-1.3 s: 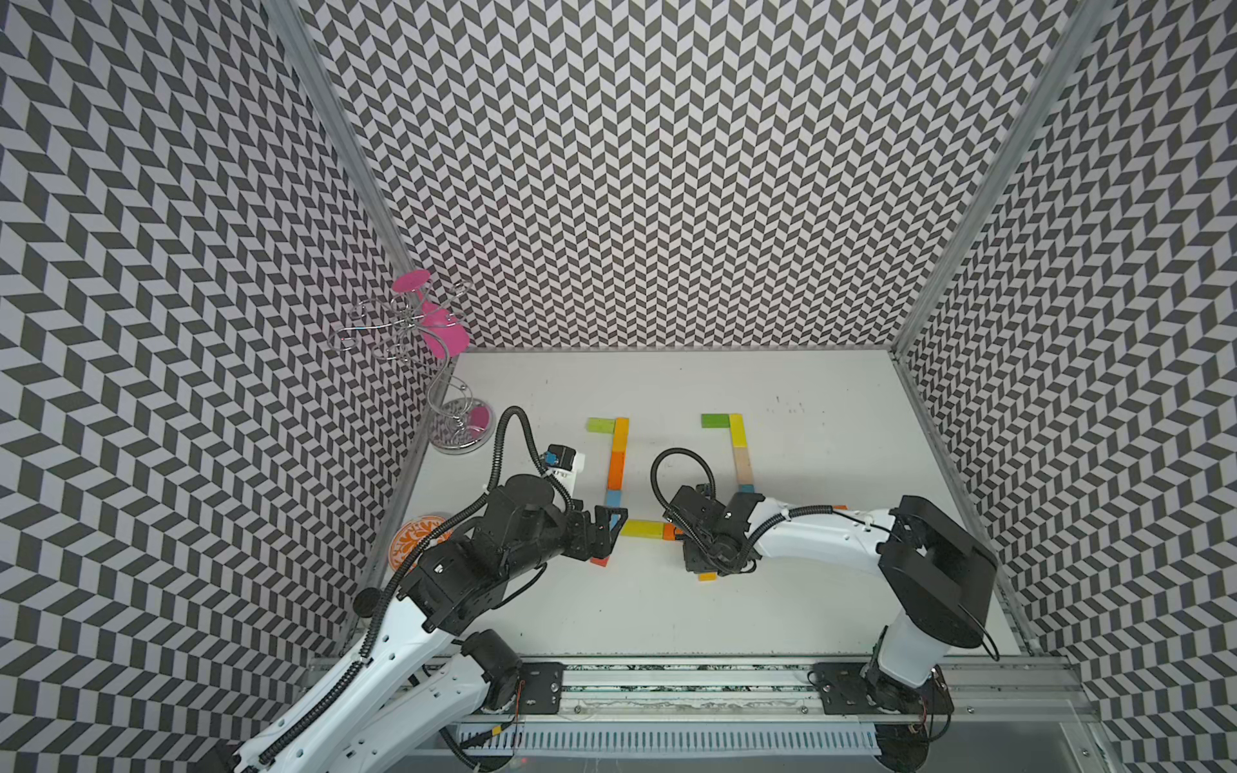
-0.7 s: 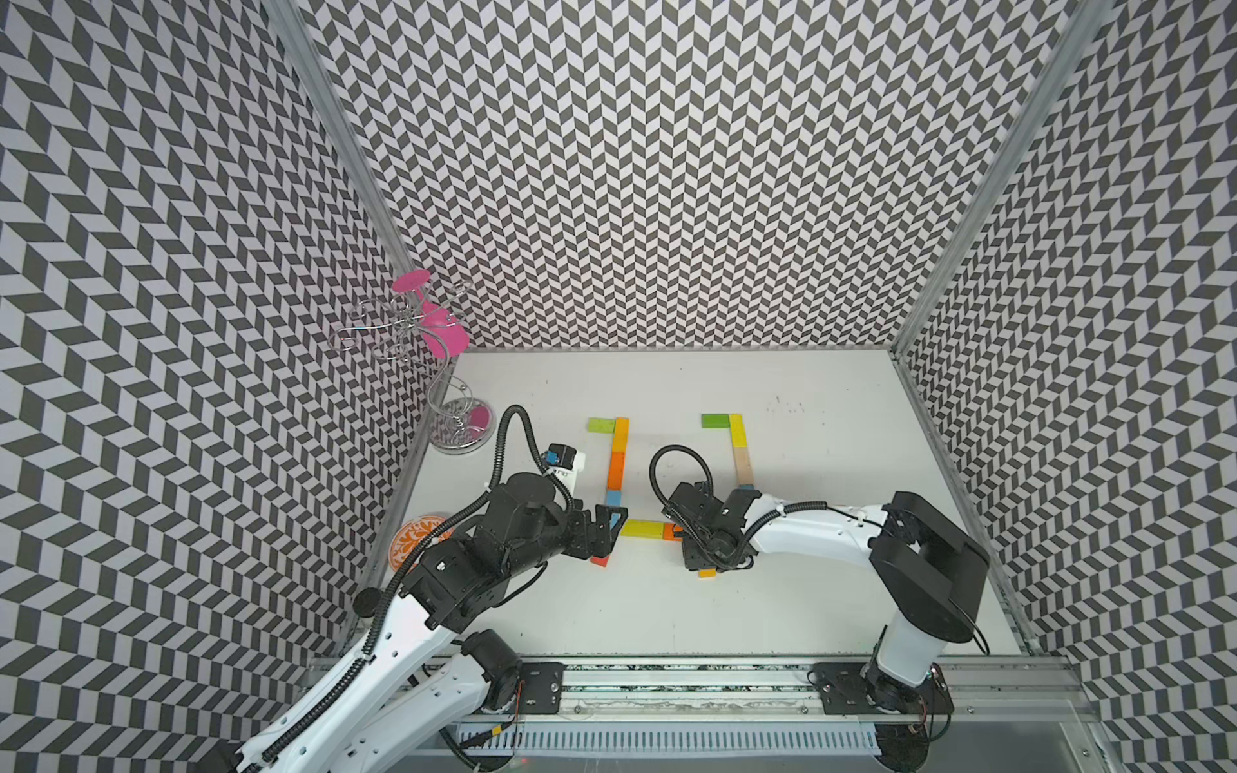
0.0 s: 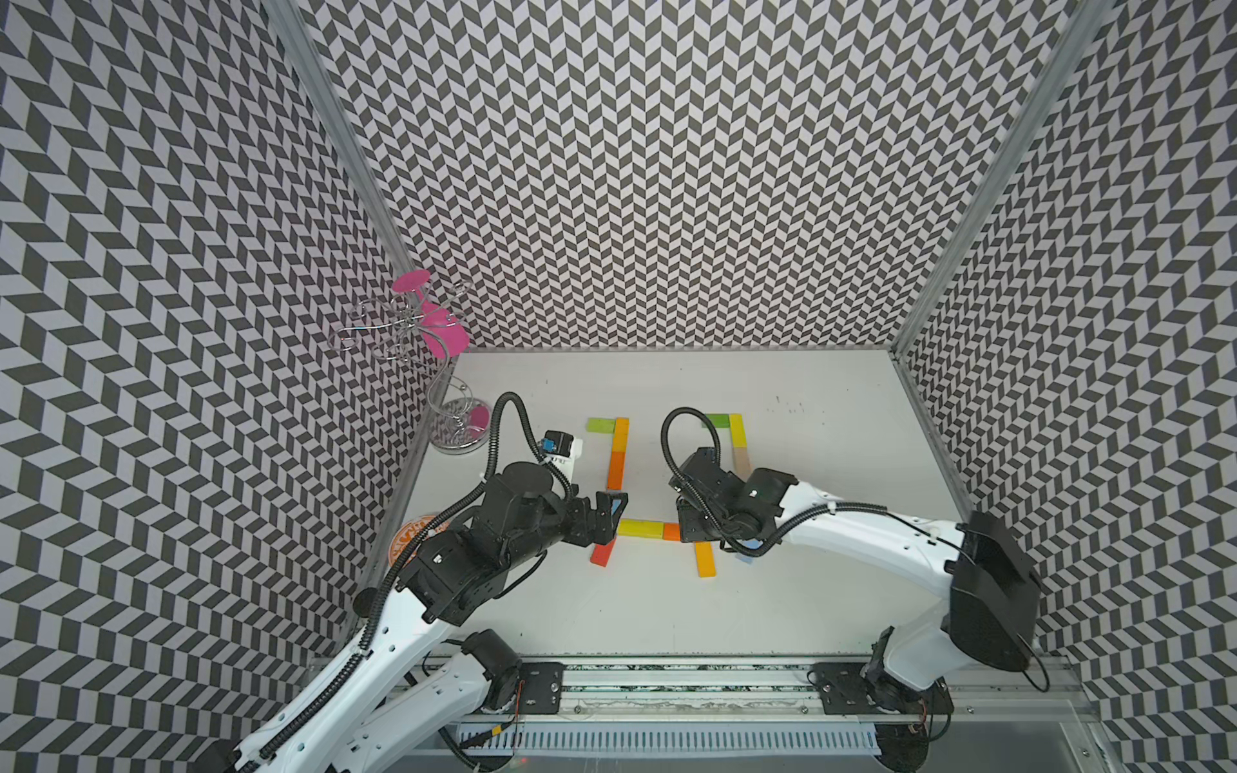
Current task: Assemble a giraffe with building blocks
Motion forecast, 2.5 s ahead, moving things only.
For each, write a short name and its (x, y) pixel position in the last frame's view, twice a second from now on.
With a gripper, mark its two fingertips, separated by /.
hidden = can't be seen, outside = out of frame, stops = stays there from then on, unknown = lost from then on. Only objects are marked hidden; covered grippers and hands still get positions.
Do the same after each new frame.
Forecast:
left gripper: (628, 495)/(597, 493) (559, 421)/(518, 431) (521, 452)/(476, 460) (515, 455)/(471, 461) (525, 440)/(477, 443) (532, 435)/(483, 439)
right gripper: (680, 533)/(711, 522) (748, 444)/(785, 439) (841, 439)/(888, 437) (830, 448)/(874, 443) (812, 440)/(860, 437) (814, 439)/(862, 437)

